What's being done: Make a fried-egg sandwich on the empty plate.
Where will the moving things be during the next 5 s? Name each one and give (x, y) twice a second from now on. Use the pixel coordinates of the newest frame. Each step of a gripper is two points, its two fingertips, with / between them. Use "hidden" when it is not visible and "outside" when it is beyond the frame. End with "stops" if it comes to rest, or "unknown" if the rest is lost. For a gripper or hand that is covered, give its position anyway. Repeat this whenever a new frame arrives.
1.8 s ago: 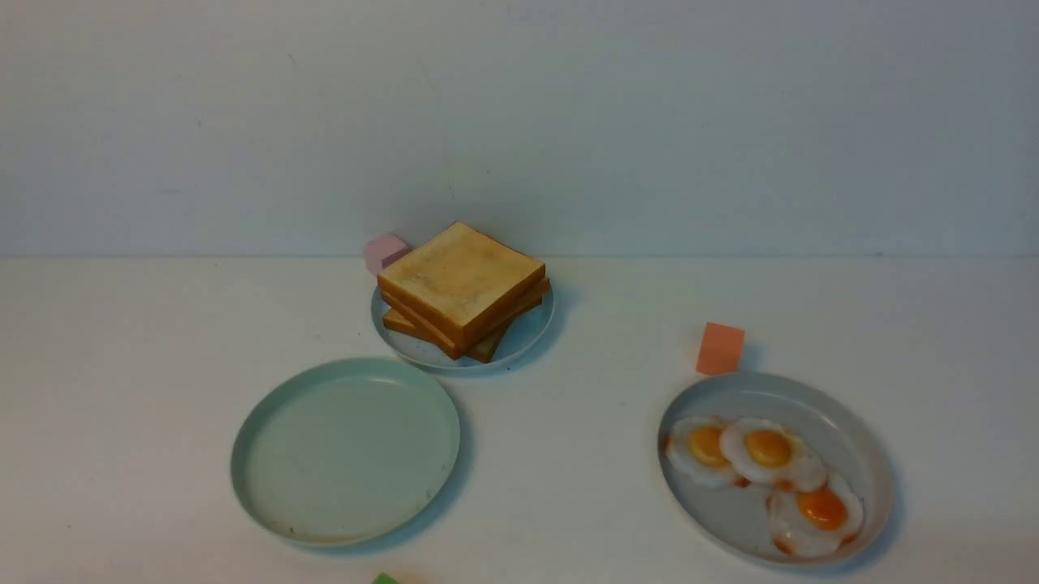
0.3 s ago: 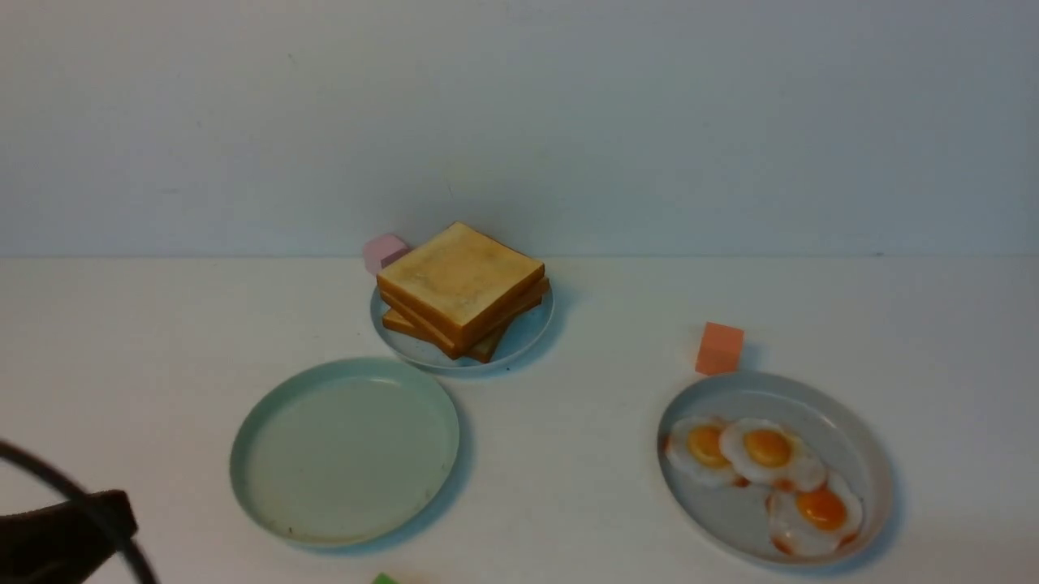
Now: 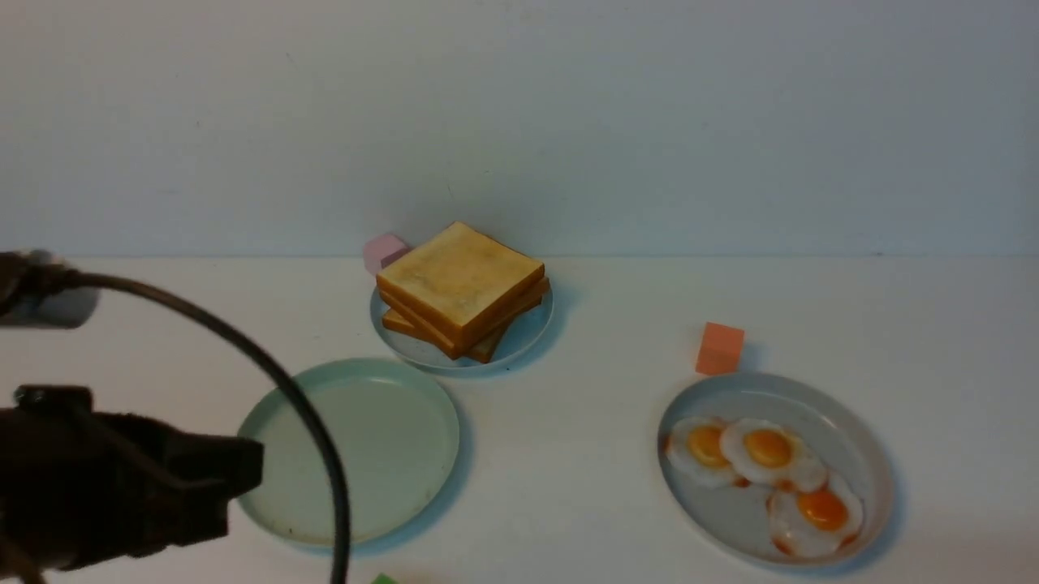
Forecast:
slice of toast: (461, 279) (461, 279) (461, 279) (461, 279) (459, 270) (440, 251) (377, 324) (343, 423) (347, 440) stops
robot's left gripper: (249, 465)/(249, 465) (408, 338)/(408, 338) (474, 288)/(474, 288) (467, 293)/(502, 317) (477, 301)/(495, 314) (476, 218)/(480, 220) (382, 353)/(386, 356) (363, 446)/(366, 449) (334, 397)/(385, 432) (113, 384)/(113, 384) outside
robot's right gripper: outside outside (1017, 511)/(1019, 508) (1005, 511)/(1007, 507) (1001, 515)/(1004, 509) (998, 517)/(1002, 510) (979, 484)/(983, 476) (954, 429)/(961, 419) (903, 437)/(923, 414) (792, 478)/(833, 437) (757, 486)/(804, 434)

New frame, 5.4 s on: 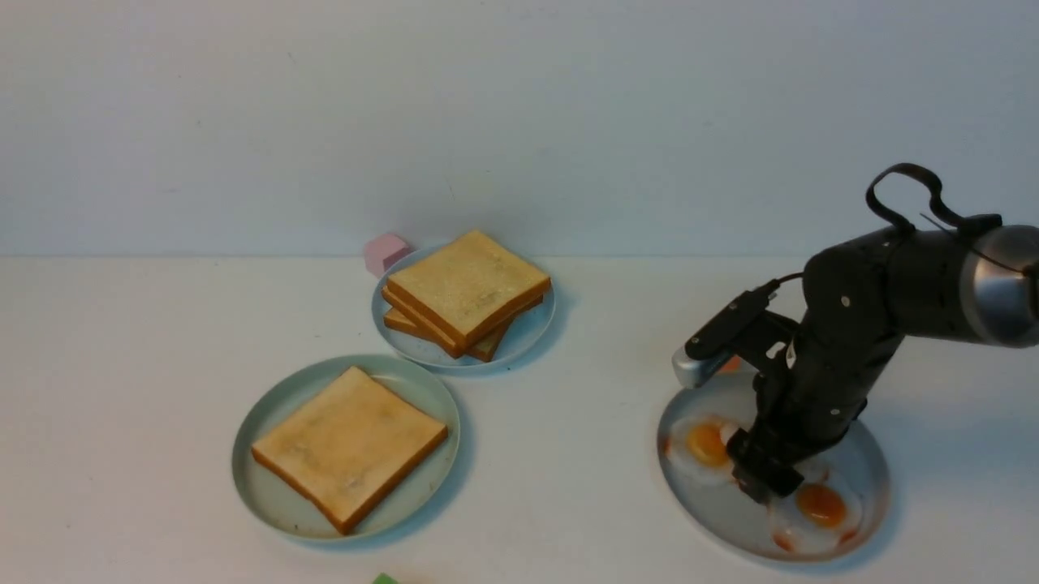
fried egg: (773, 453) (786, 432) (799, 416) (573, 410) (346, 404) hidden (347, 448) stops
robot's left gripper: outside outside outside outside outside outside outside outside (152, 506)/(153, 506) (451, 351)/(451, 351) (495, 283)/(512, 293)
robot's right gripper: (751, 492)/(793, 440) (763, 481)/(792, 442) (806, 419)/(813, 410) (536, 388)/(545, 377) (354, 402)/(362, 391) (364, 411)/(374, 397) (335, 491)/(395, 420) (477, 303)/(519, 265) (573, 254)/(584, 247) (962, 365)/(963, 365) outside

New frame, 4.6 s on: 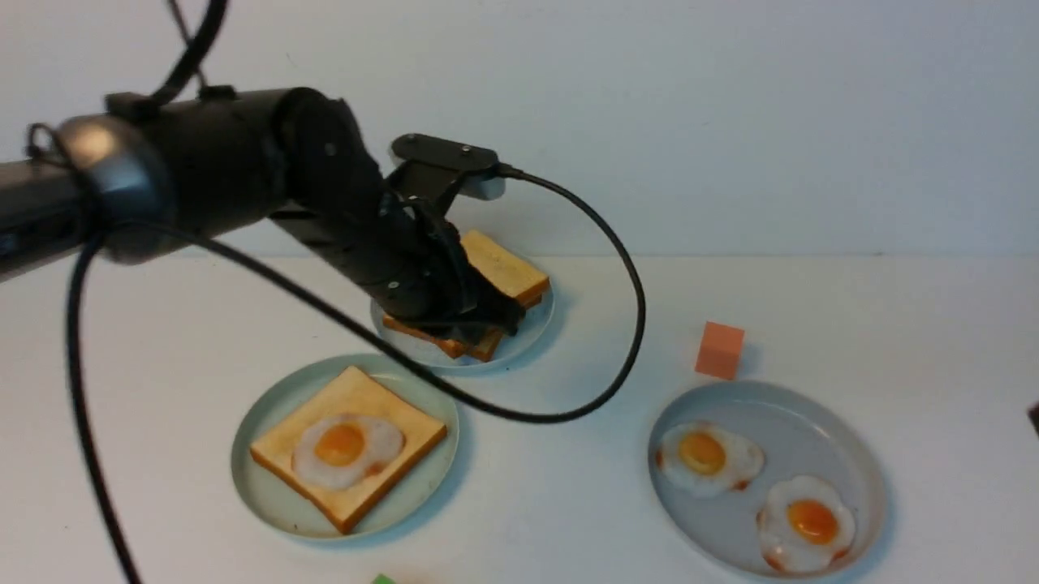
slice of toast: (466, 287) (466, 287) (463, 286) (456, 264) (386, 284) (340, 397) (338, 431) (341, 436) stops
robot's left gripper: (477, 332)/(477, 332) (495, 273)/(522, 289) (483, 286)/(511, 310) (490, 272)/(494, 276) (439, 238)/(444, 242) (366, 431)/(371, 436) (374, 436)/(381, 445) (359, 379)/(403, 415) (150, 407)/(150, 407) outside outside
robot's right gripper: (1037, 420)/outside outside outside outside outside outside outside outside outside outside outside

